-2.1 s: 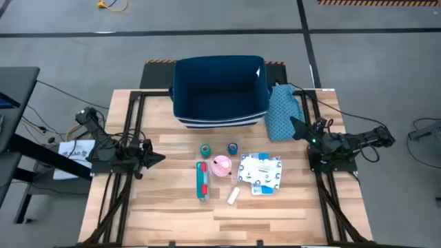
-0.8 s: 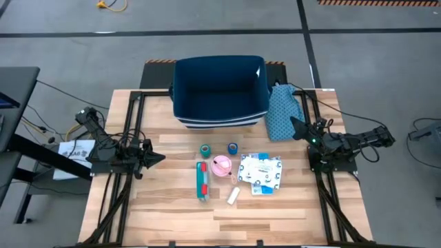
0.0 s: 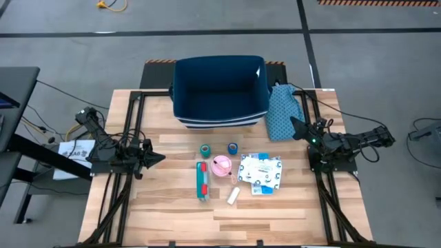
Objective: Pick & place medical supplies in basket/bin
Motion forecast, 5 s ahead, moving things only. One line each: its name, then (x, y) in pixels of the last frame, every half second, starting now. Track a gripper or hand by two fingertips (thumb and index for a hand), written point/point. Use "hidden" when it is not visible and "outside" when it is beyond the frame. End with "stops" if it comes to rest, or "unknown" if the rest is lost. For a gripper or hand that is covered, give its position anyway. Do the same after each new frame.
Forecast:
robot's left gripper: (166, 158)/(166, 158) (166, 158)/(166, 158) (166, 154)/(166, 154) (166, 149)/(166, 149) (163, 141)/(162, 142) (151, 131)/(148, 134) (158, 134)/(156, 140) (176, 136)/(177, 143) (180, 138)/(183, 151) (182, 149)/(190, 155) (185, 155)/(193, 161)
robot's right gripper: (291, 116)/(291, 116) (291, 116)/(291, 116) (292, 116)/(292, 116) (288, 117)/(288, 117) (299, 108)/(299, 108) (286, 116)/(286, 116) (291, 110)/(291, 110) (288, 114)/(288, 114) (287, 116)/(287, 116) (278, 121)/(278, 121) (270, 150)/(270, 150)

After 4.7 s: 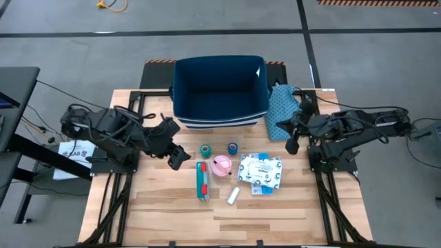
robot's left gripper: (183, 150)/(191, 157) (184, 159)/(194, 165) (187, 161)/(202, 164) (198, 168)/(213, 171) (195, 164)/(210, 165) (196, 172)/(211, 176) (197, 172)/(211, 176) (197, 171)/(212, 177) (193, 172)/(212, 178) (196, 171)/(215, 176) (194, 172)/(214, 175)
robot's right gripper: (275, 125)/(275, 125) (267, 154)/(267, 154) (261, 153)/(261, 153) (265, 148)/(265, 148) stops

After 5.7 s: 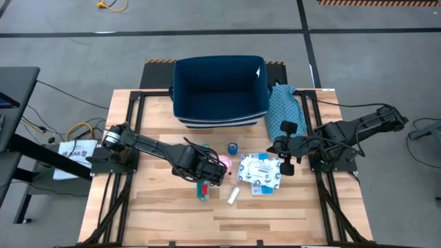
teal first aid kit with red latches: (203, 180) (203, 180) (203, 180) (203, 180) (203, 180) (204, 181) (205, 181) (203, 182) (202, 181) (205, 154) (198, 105)
robot's left gripper: (192, 173)/(212, 177) (192, 173)/(212, 176) (194, 176)/(213, 179) (192, 174)/(211, 177) (194, 179)/(213, 183) (197, 180)/(215, 185) (199, 182)/(211, 185) (195, 184)/(206, 186) (192, 182)/(202, 185) (205, 158)/(216, 162) (190, 103)/(199, 108)

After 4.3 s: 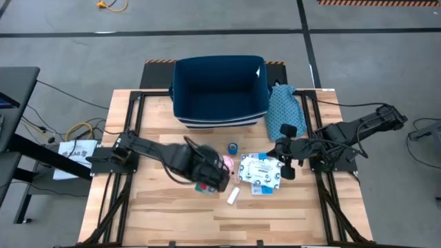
teal first aid kit with red latches: (208, 174) (200, 124) (197, 79) (201, 62) (199, 73) (196, 88) (207, 92) (206, 94) (206, 99) (207, 104) (207, 105)
robot's left gripper: (205, 172)/(215, 177) (197, 127)/(207, 132) (189, 73)/(197, 79) (194, 58)/(200, 64) (196, 73)/(203, 76) (191, 88)/(198, 91) (202, 90)/(206, 97) (203, 91)/(205, 99) (206, 98)/(206, 106) (206, 101)/(205, 110) (204, 105)/(203, 113)
robot's right gripper: (267, 154)/(267, 154) (264, 150)/(264, 150) (244, 136)/(244, 136) (241, 100)/(241, 100) (243, 91)/(243, 91) (245, 93)/(245, 93) (246, 93)/(246, 93) (246, 94)/(246, 94) stops

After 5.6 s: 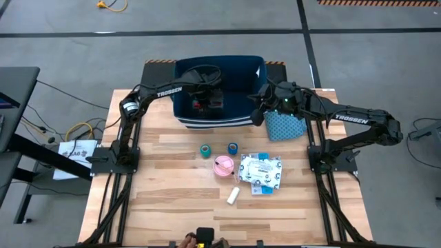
hand on the left: (194, 240)/(189, 236) (195, 241)/(190, 236) (196, 242)/(191, 237) (196, 244)/(191, 237) (191, 244)/(189, 237) (185, 244)/(188, 239) (185, 246)/(188, 242) outside outside outside outside
robot's left gripper: (207, 101)/(207, 112) (208, 99)/(207, 113) (208, 101)/(207, 114) (208, 99)/(208, 113) (208, 99)/(207, 113) (207, 94)/(206, 109) (209, 93)/(207, 108) (204, 79)/(204, 96) (189, 78)/(193, 97) (187, 104)/(187, 123) (201, 125)/(198, 143)

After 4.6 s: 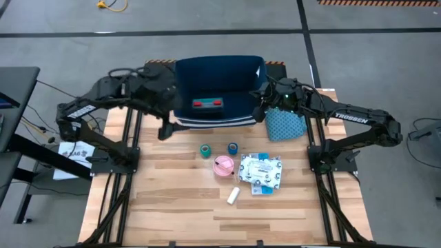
robot's left gripper: (191, 109)/(190, 128) (201, 128)/(198, 145) (201, 128)/(197, 146) (212, 137)/(208, 156) (219, 158)/(215, 173) (224, 163)/(220, 172) (226, 165)/(222, 175) (226, 161)/(222, 170) (225, 165)/(222, 174) (225, 165)/(222, 172) (223, 167)/(223, 167)
robot's right gripper: (249, 92)/(249, 92) (250, 103)/(250, 103) (251, 145)/(251, 145) (260, 161)/(260, 161) (262, 165)/(262, 165) stops

